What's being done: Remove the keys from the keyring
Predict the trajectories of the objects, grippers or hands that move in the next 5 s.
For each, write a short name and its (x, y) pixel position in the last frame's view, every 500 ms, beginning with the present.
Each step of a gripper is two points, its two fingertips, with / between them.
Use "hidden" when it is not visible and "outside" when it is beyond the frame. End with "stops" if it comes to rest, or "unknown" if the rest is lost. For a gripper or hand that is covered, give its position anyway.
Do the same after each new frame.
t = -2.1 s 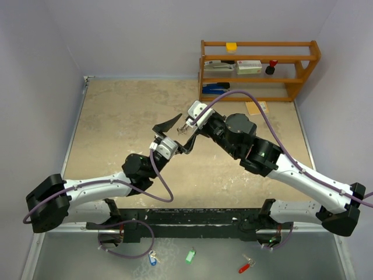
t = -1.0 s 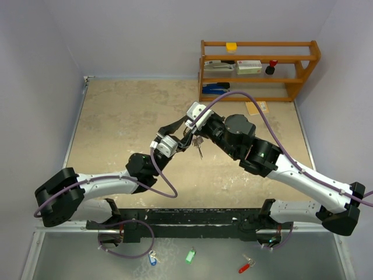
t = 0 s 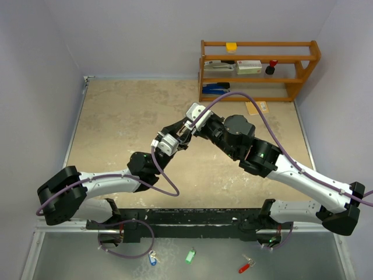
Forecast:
large metal keyring with clips: (184, 132) (187, 137) (186, 135) (186, 136) (183, 138) (181, 139) (181, 140) hidden hidden hidden hidden
robot's left gripper: (192, 115)/(197, 119) (192, 115)/(196, 118) (193, 115)/(196, 117) (192, 115)/(194, 116) (191, 120)/(193, 121) (193, 123)/(194, 125) (193, 124)/(194, 125) (197, 123)/(198, 125) (202, 134)/(202, 136) (202, 145)/(202, 147) (208, 161)/(208, 163)
robot's right gripper: (193, 111)/(193, 111) (193, 112)/(193, 111) (192, 111)/(192, 111) (193, 110)/(193, 110) (195, 110)/(195, 110) (197, 112)/(197, 112) (198, 112)/(198, 112) (200, 111)/(200, 111) (201, 122)/(201, 122) (199, 135)/(199, 135) (185, 125)/(185, 125)

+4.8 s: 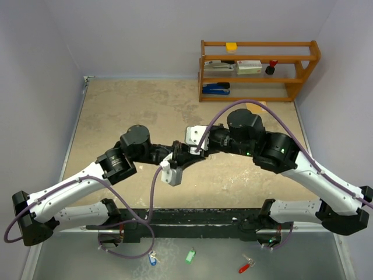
large metal keyring with clips: hidden (202, 163) (192, 140) (182, 128) (176, 119) (176, 114) (180, 114) (179, 110) stops
robot's left gripper: (206, 155)/(206, 157) (207, 159)/(206, 161) (198, 135)/(199, 137) (184, 114)/(185, 116) (176, 104)/(178, 105) (178, 102)/(180, 103) (179, 97)/(180, 97) stops
robot's right gripper: (192, 134)/(192, 134) (190, 106)/(190, 106) (224, 95)/(224, 95) (217, 138)/(217, 138) (212, 142)/(219, 139) (209, 130)/(217, 127) (193, 148)/(200, 140) (182, 136)/(189, 128) (174, 133)/(182, 123) (173, 127)/(179, 119) (173, 124)/(178, 119)

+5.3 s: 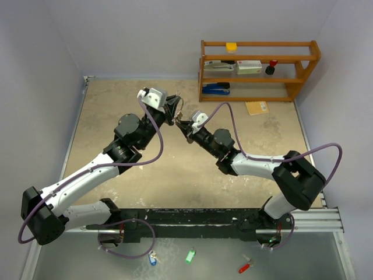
large metal keyring with clips: (178, 110) (197, 119) (193, 121) (200, 127) (205, 125) (199, 117) (199, 119) (201, 124) (199, 122) stops
robot's left gripper: (178, 95)/(179, 96) (156, 89)/(171, 93) (169, 97)/(184, 105) (181, 104)/(196, 122) (191, 108)/(203, 125) (194, 108)/(203, 120) (197, 110)/(205, 121) (200, 112)/(207, 119) (200, 111)/(206, 117) (200, 110)/(205, 116) (200, 109)/(205, 114)
robot's right gripper: (176, 122)/(176, 122) (193, 117)/(193, 117) (204, 107)/(204, 107) (205, 107)/(205, 107) (206, 107)/(206, 107) (205, 107)/(205, 107) stops

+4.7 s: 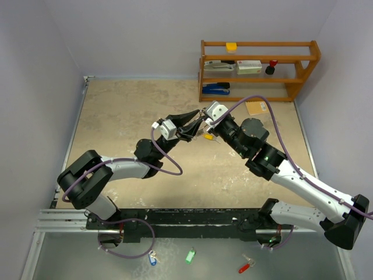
large metal keyring with clips: (199, 123) (198, 123) (199, 123) (198, 123) (197, 122) (195, 121) (192, 121) (190, 120) (181, 116) (170, 111) (166, 134)
robot's left gripper: (200, 110)/(205, 115) (201, 109)/(205, 114) (202, 110)/(205, 113) (202, 110)/(204, 112) (200, 109)/(201, 110) (198, 108)/(199, 109) (197, 106)/(198, 107) (193, 103)/(195, 104) (190, 103)/(191, 104) (169, 94)/(170, 95) (166, 122)/(168, 123)
robot's right gripper: (203, 109)/(203, 109) (203, 109)/(203, 109) (203, 109)/(203, 109) (202, 109)/(202, 109) (202, 107)/(202, 107) (200, 112)/(200, 112) (198, 113)/(198, 113) (194, 112)/(194, 112) (192, 113)/(192, 113) (192, 123)/(192, 123) (199, 114)/(199, 114)

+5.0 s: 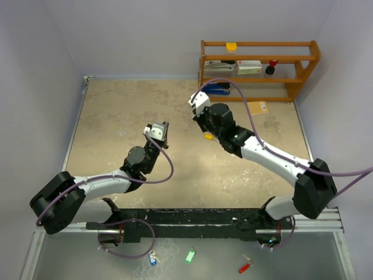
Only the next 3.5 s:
large metal keyring with clips: (166, 134) (167, 138) (168, 142) stops
robot's left gripper: (166, 121)/(168, 122) (166, 129)/(167, 129) (168, 130)/(169, 130) (158, 126)/(168, 127) (152, 114)/(166, 116) (140, 118)/(156, 118) (120, 121)/(138, 118) (109, 126)/(127, 121)
robot's right gripper: (198, 115)/(198, 115) (187, 118)/(187, 118) (184, 128)/(184, 128) (184, 123)/(185, 122) (182, 125)/(188, 121) (202, 118)/(214, 112) (246, 118)/(264, 120) (259, 119)/(278, 125)

